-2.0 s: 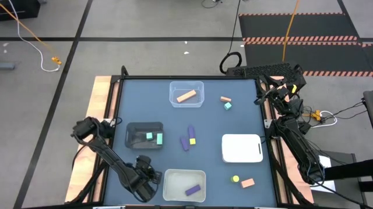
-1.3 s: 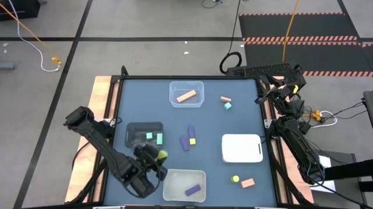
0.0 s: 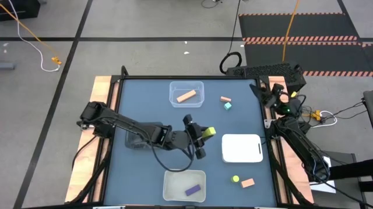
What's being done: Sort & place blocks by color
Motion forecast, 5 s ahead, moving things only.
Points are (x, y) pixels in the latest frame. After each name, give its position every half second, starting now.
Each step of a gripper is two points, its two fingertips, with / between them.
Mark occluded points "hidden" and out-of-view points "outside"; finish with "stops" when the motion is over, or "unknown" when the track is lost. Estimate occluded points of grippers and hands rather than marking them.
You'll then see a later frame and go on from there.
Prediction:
yellow-green rectangular block: (208, 133) (213, 114) (219, 110) (219, 111) (217, 120) (217, 119) (216, 119) (221, 107) (224, 118) (230, 147) (229, 153)
robot's left gripper: (211, 128)/(213, 134) (215, 111)/(218, 116) (220, 107)/(223, 113) (220, 109)/(222, 114) (220, 117)/(221, 122) (219, 116)/(221, 122) (217, 116)/(220, 124) (209, 116)/(212, 123) (204, 119)/(208, 125) (194, 122)/(198, 129) (188, 125)/(193, 131)
robot's right gripper: (250, 89)/(249, 86) (243, 106)/(241, 99) (238, 116)/(235, 107) (227, 127)/(224, 116) (214, 129)/(211, 118) (211, 128)/(209, 123) (209, 125)/(208, 120) (216, 110)/(216, 105) (217, 126)/(216, 122) (231, 157)/(230, 155) (238, 163)/(238, 158)

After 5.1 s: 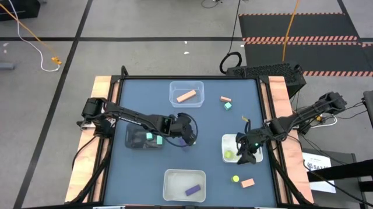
yellow-green rectangular block: (228, 154) (226, 146) stops
purple block: hidden hidden hidden hidden hidden hidden (203, 118) (201, 126) (196, 153) (192, 176) (188, 179)
robot's left gripper: (188, 126)/(193, 130) (191, 126)/(196, 129) (190, 127)/(196, 129) (190, 122)/(196, 126) (187, 123)/(193, 127) (192, 125)/(193, 126) (205, 115)/(207, 117) (203, 122)/(204, 125) (200, 164)/(201, 166) (188, 181)/(189, 183) (186, 179)/(189, 183)
robot's right gripper: (237, 163)/(236, 155) (230, 159)/(228, 148) (230, 155)/(226, 142) (227, 144)/(224, 129) (228, 140)/(226, 125) (227, 137)/(226, 122) (225, 136)/(223, 120) stops

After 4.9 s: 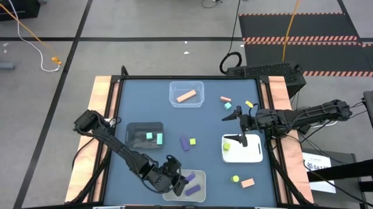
purple block: (189, 178) (187, 186) stops
teal cube: (228, 106) (228, 106) (228, 106) (228, 106) (227, 105) (223, 101) (219, 98) (216, 102) (214, 106) (214, 108) (212, 110)
robot's left gripper: (186, 179)/(189, 183) (190, 172)/(194, 180) (199, 143)/(204, 149) (199, 132)/(203, 137) (199, 129)/(203, 135) (199, 125)/(204, 131) (205, 116)/(209, 124) (208, 103)/(213, 112) (212, 106)/(216, 115) (212, 103)/(215, 110) (212, 107)/(214, 113)
robot's right gripper: (224, 137)/(222, 121) (222, 121)/(227, 107) (225, 106)/(235, 98) (221, 105)/(232, 99) (221, 105)/(229, 100) (221, 103)/(224, 102) (216, 99)/(216, 96) (217, 108)/(216, 105) (213, 107)/(211, 104) (212, 109)/(210, 106) (216, 112)/(211, 104)

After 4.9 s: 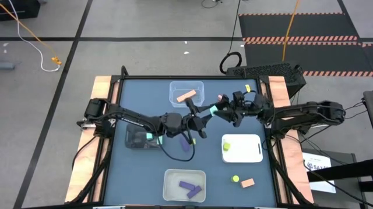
teal cube: (213, 110) (201, 107) (187, 123) (189, 133) (167, 134) (159, 135) (159, 137) (160, 137) hidden hidden hidden
small orange block: (223, 99) (223, 99) (223, 99) (223, 99) (223, 99) (223, 99) (223, 99) (221, 94) (217, 99) (212, 109) (208, 118)
robot's left gripper: (213, 107)/(215, 113) (202, 104)/(206, 110) (178, 118)/(183, 122) (192, 136)/(195, 142) (154, 131)/(158, 134) (146, 133)/(155, 137) (148, 131)/(156, 135) (149, 130)/(156, 133) (156, 119)/(161, 122) (183, 115)/(187, 120) (201, 118)/(203, 125)
robot's right gripper: (214, 111)/(210, 105) (217, 116)/(213, 106) (214, 108)/(216, 98) (218, 94)/(225, 86) (221, 92)/(228, 87) (218, 97)/(225, 92) (219, 99)/(226, 93) (222, 97)/(223, 96) (212, 90)/(212, 89) (209, 107)/(209, 106) (208, 122)/(208, 121)

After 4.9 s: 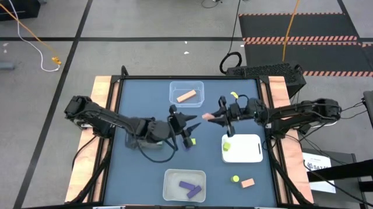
small orange block: (208, 117) (209, 120) (209, 120) (207, 117) (190, 93) (191, 95) (195, 102) stops
robot's left gripper: (198, 116)/(201, 122) (206, 116)/(209, 126) (211, 119)/(211, 122) (209, 115)/(209, 118) (187, 89)/(189, 90) (184, 89)/(188, 91) (195, 113)/(197, 118) (189, 132)/(187, 138) (186, 142)/(183, 147) (188, 141)/(184, 146) (192, 137)/(189, 142)
robot's right gripper: (208, 119)/(207, 118) (208, 123)/(208, 121) (208, 123)/(208, 121) (208, 126)/(207, 117) (218, 126)/(218, 117) (222, 148)/(221, 140) (220, 149)/(215, 138) (207, 149)/(205, 139) stops

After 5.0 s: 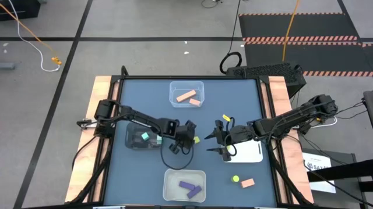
purple block: (187, 186) (187, 186) (187, 186) (187, 186) (187, 186) (187, 186) (185, 188) (179, 196) stops
purple block: hidden hidden hidden hidden (197, 147) (193, 179) (187, 182) (189, 177) stops
robot's left gripper: (192, 137)/(189, 142) (191, 134)/(189, 138) (192, 131)/(192, 134) (199, 128)/(199, 130) (198, 146)/(198, 149) (196, 180)/(196, 182) (189, 183)/(189, 190) (190, 181)/(190, 192) (191, 179)/(191, 190) stops
robot's right gripper: (206, 149)/(204, 139) (206, 149)/(204, 139) (206, 149)/(204, 139) (206, 149)/(205, 139) (208, 154)/(206, 143) (216, 171)/(213, 161) (226, 185)/(223, 175) (238, 187)/(236, 177) (236, 187)/(232, 177) (236, 184)/(233, 174) (235, 179)/(234, 175)

